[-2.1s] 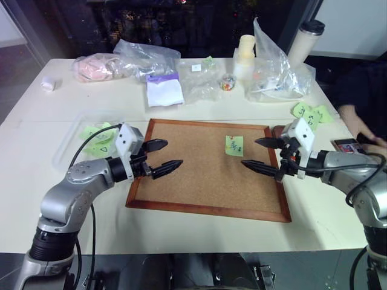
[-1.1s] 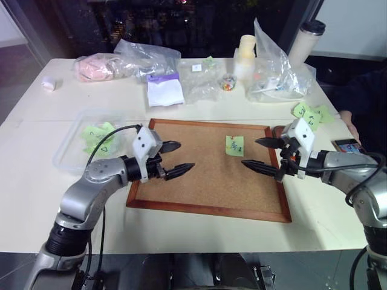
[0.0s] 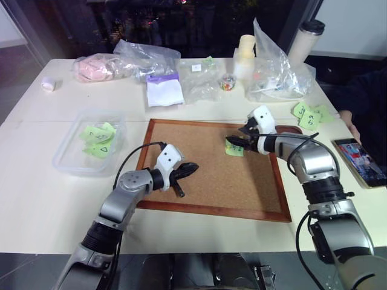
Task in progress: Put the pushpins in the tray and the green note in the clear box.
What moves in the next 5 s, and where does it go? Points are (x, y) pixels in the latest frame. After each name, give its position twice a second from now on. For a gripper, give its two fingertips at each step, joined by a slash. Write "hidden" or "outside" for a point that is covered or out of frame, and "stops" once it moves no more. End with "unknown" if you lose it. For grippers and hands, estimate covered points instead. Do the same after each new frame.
red pushpin: hidden (237, 130) (244, 121) (258, 113) hidden hidden (298, 134) (298, 134) (298, 134) (298, 134) hidden
dark blue pushpin: (240, 149) (240, 149) (240, 148) (239, 148) (238, 148) (238, 148) (239, 148) (238, 147) (238, 146) (238, 138) hidden
right gripper: (238, 130)/(226, 138) (240, 126)/(232, 132) (244, 119)/(241, 122) (268, 120)/(266, 121) (287, 134)/(285, 136) (279, 127)/(271, 129) (245, 143)/(237, 149) (242, 143)/(237, 147) (239, 144)/(236, 146) (244, 136)/(243, 137) (274, 132)/(273, 133)

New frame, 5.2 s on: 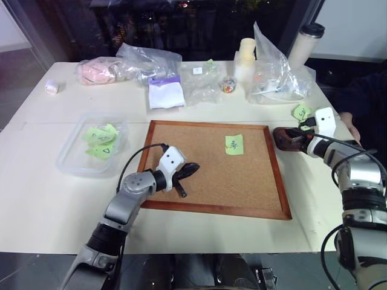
green note with writing: (234, 144) (234, 144) (234, 144) (234, 144) (234, 145) (233, 145) (233, 145) (233, 145) (232, 144) (230, 145) (222, 149)
yellow pushpin: (227, 146) (227, 146) (227, 146) (227, 146) hidden hidden (227, 147) (226, 147) (225, 147) (222, 147) (229, 136)
left gripper: (200, 166)/(200, 167) (198, 166)/(199, 167) (199, 166)/(200, 167) (200, 166)/(200, 167) (199, 166)/(200, 167) (198, 166)/(199, 167) (201, 154)/(206, 158) (204, 140)/(215, 146) (215, 130)/(223, 136) (229, 131)/(226, 135) (221, 139)/(220, 141)
right gripper: (286, 130)/(285, 131) (287, 132)/(278, 135) (257, 131)/(242, 144) (238, 136)/(225, 148) (232, 141)/(223, 149) (229, 145)/(223, 150) (226, 147)/(224, 149) (226, 148)/(224, 150) (224, 148)/(223, 150) (221, 148)/(219, 150) (228, 137)/(226, 138)

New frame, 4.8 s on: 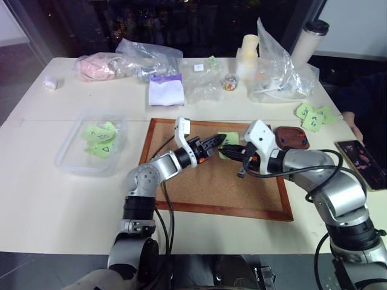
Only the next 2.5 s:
green note with writing: (229, 146) (213, 154) (193, 153) (170, 145) (139, 134) (106, 125)
yellow pushpin: (220, 147) (243, 120) hidden hidden hidden hidden
left gripper: (227, 135)/(225, 138) (213, 144)/(212, 146) (193, 141)/(195, 144) (168, 132)/(174, 136) (139, 121)/(143, 124) (108, 111)/(111, 114)
right gripper: (220, 147)/(218, 149) (241, 120)/(239, 122) (269, 122)/(267, 124) (283, 135)/(281, 137) (258, 137)/(253, 149) (224, 141)/(219, 167)

